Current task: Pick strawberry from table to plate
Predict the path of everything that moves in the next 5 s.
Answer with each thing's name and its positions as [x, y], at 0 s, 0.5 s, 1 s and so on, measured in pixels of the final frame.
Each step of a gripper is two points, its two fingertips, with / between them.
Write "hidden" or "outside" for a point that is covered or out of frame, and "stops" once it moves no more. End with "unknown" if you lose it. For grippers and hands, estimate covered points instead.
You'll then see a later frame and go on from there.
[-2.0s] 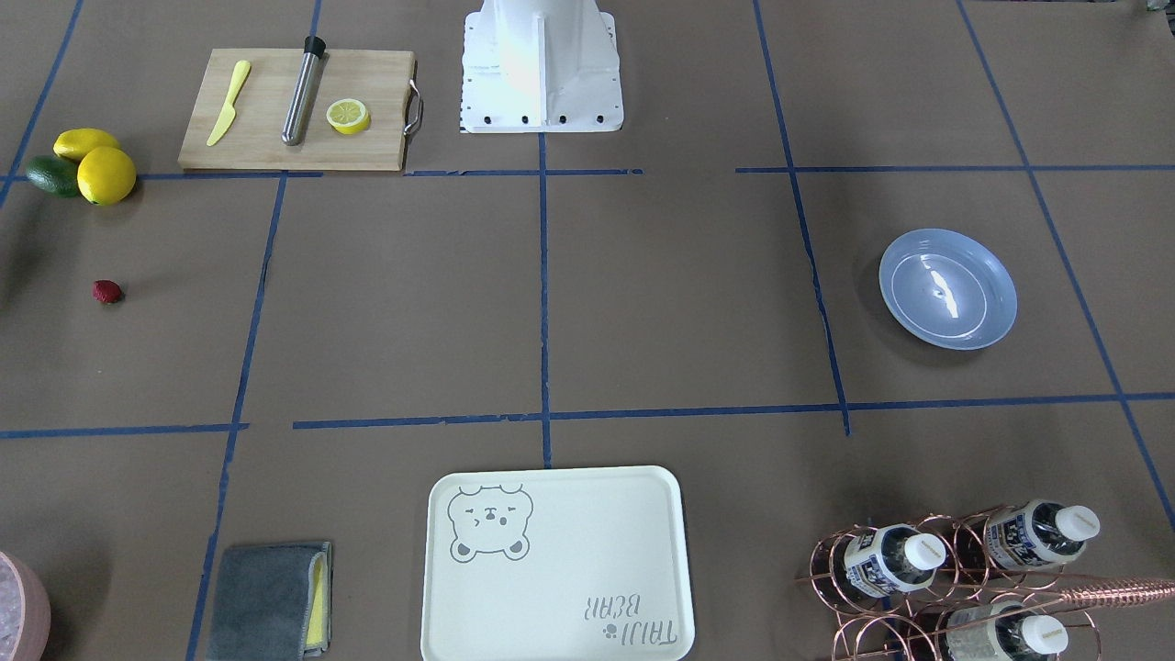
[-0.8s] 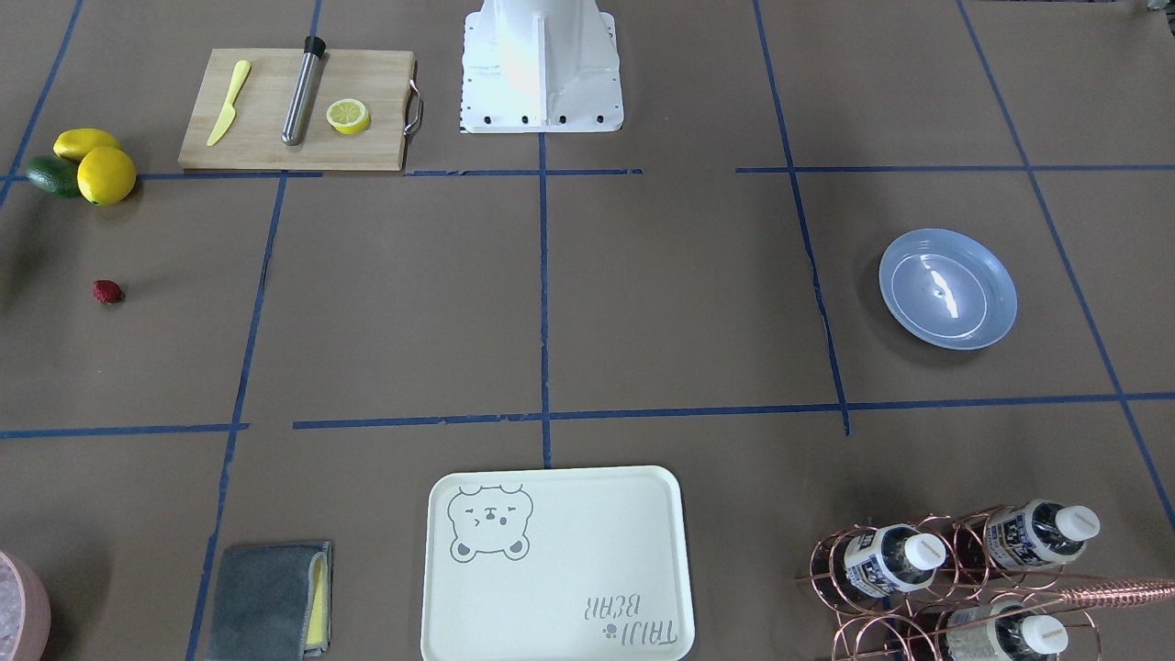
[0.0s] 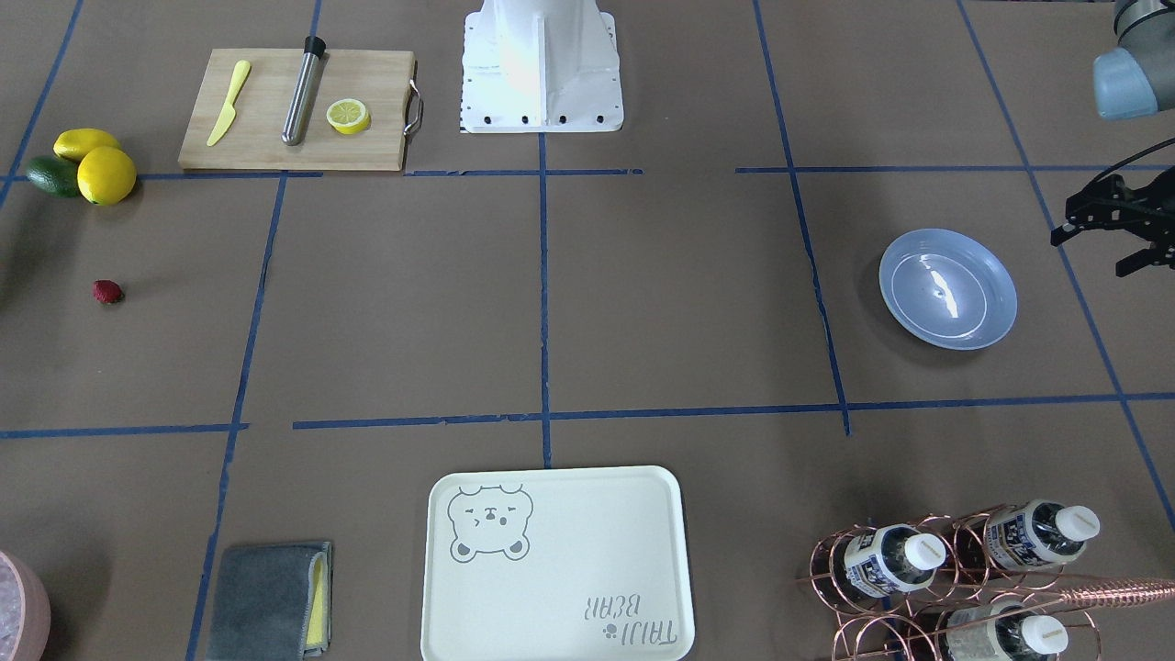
blue plate: [947, 288] [947, 288] [947, 288] [947, 288] [947, 288] [947, 288] [943, 289] [930, 290] [917, 291] [878, 288] [810, 281]
robot's left gripper: [1116, 270]/[1055, 241] [1082, 299]/[1027, 276] [1060, 312]/[1007, 291] [1045, 315]/[998, 296] [1029, 314]/[989, 298] [1019, 315]/[987, 301] [1016, 316]/[985, 302] [1011, 315]/[986, 304] [991, 310]/[988, 309] [942, 300]/[940, 299] [756, 280]/[754, 279]

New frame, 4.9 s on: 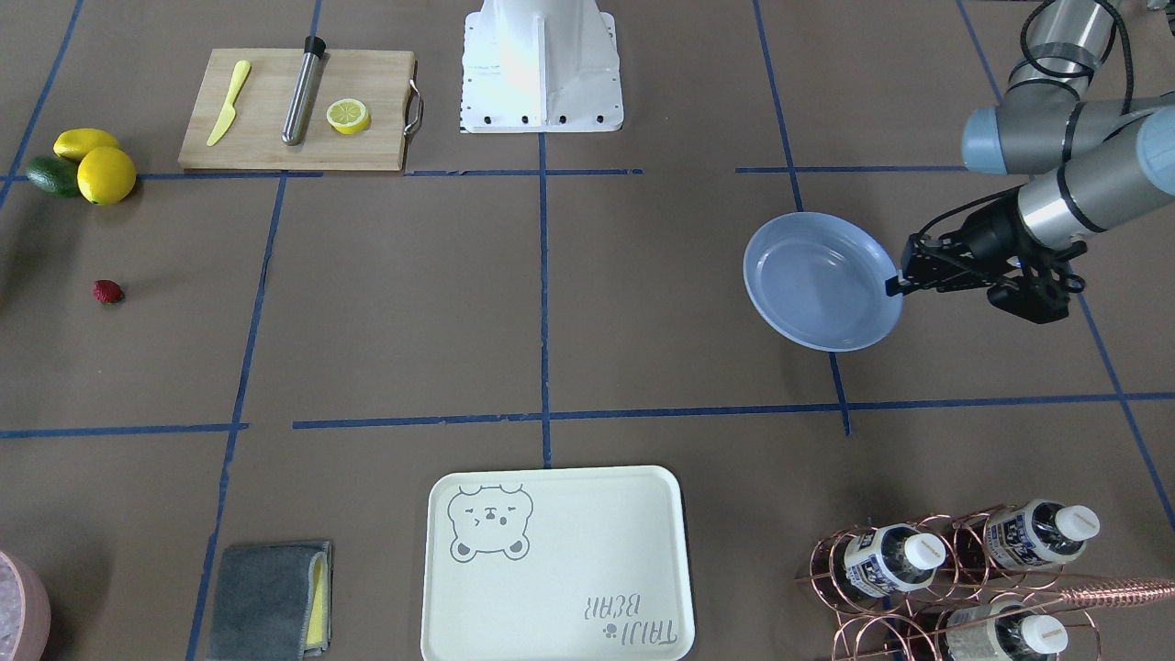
blue plate: [822, 281] [698, 281] [574, 281] [544, 281] stops
robot's left gripper: [782, 282]/[780, 281] [616, 276]/[614, 275] [604, 282]/[602, 281] [609, 283]/[607, 283] [624, 289]/[602, 285] [635, 288]/[591, 276] stops
robot's right gripper: outside outside outside outside outside outside [85, 306]/[19, 326] [133, 291]/[71, 310] [134, 298]/[70, 313] [135, 301]/[75, 314] [129, 305]/[103, 311]

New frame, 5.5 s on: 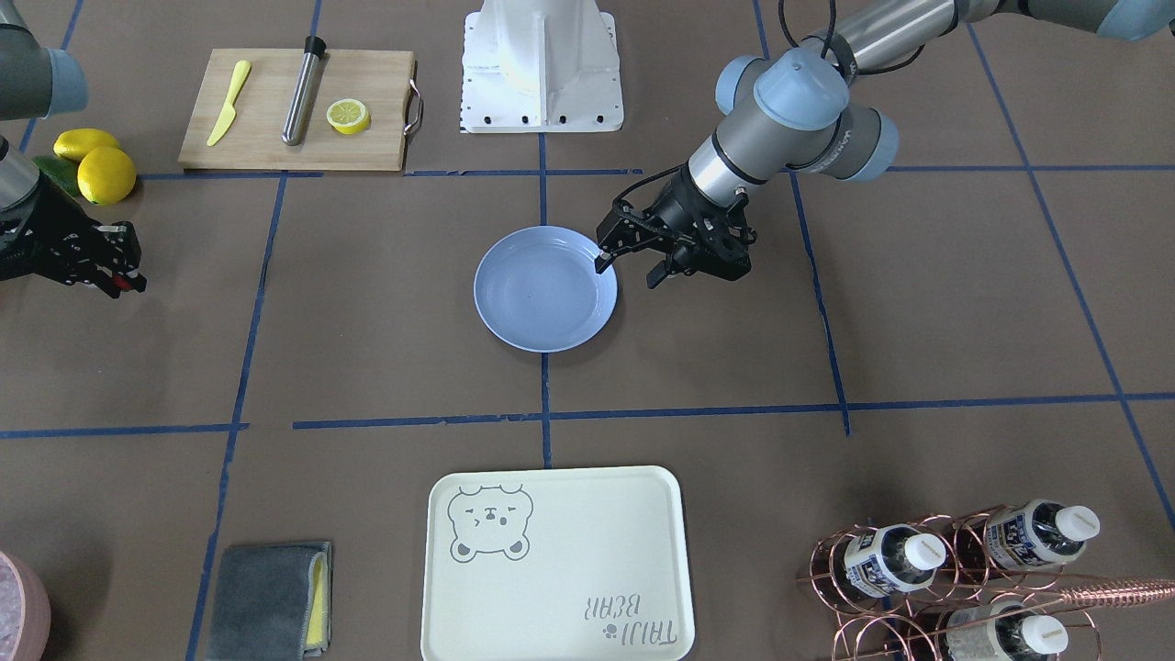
red strawberry: [123, 281] [256, 282] [390, 283] [523, 284] [541, 285] [544, 286] stops
robot's left gripper: [645, 283]/[597, 269] [662, 273]/[614, 256] [717, 294]/[668, 275] [850, 293]/[798, 272] [908, 284]/[856, 262] [910, 284]/[858, 262] [910, 285]/[858, 263] [911, 284]/[858, 262] [912, 283]/[860, 262] [914, 283]/[862, 262] [934, 281]/[881, 259]
robot's right gripper: [142, 294]/[120, 300] [236, 304]/[216, 309] [428, 296]/[408, 297] [547, 294]/[526, 293] [561, 295]/[541, 293] [560, 297]/[540, 295] [554, 305]/[535, 302] [554, 306]/[534, 303] [558, 305]/[530, 302] [568, 303]/[522, 298] [526, 283]/[466, 282]

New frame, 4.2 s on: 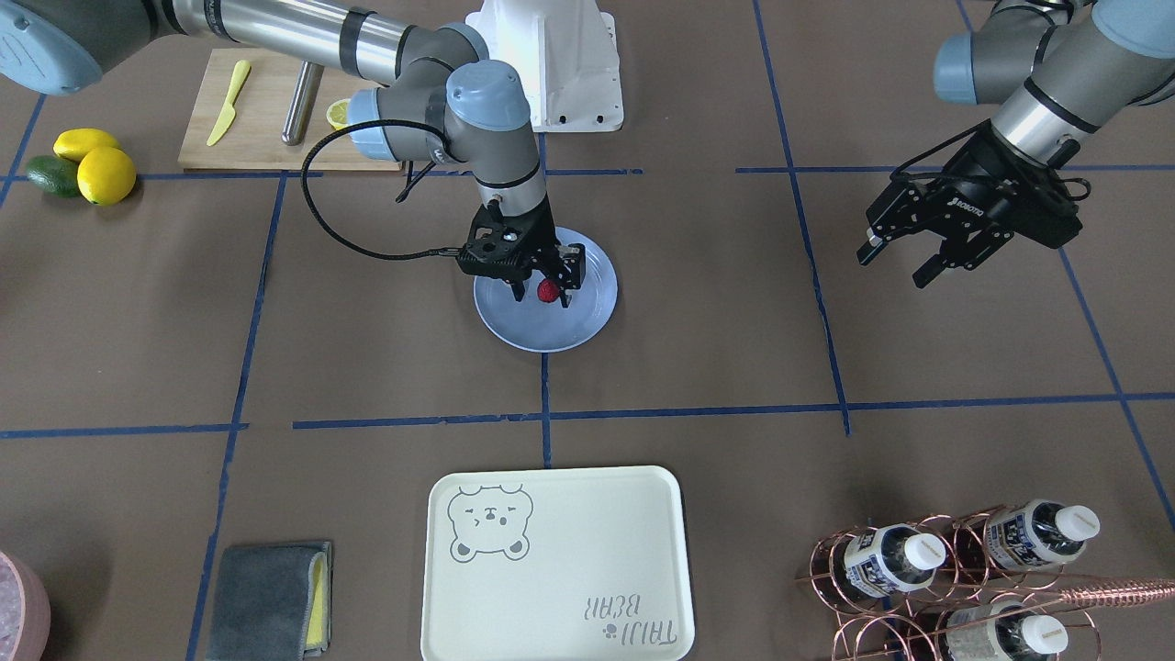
robot's left gripper: [913, 283]/[861, 261] [916, 284]/[864, 262] [990, 279]/[934, 256] [1152, 278]/[1087, 252] outside outside outside outside stops
robot's right gripper: [565, 304]/[522, 299] [568, 297]/[510, 293] [445, 272]/[383, 275] [201, 290]/[128, 300] outside outside outside outside outside stops

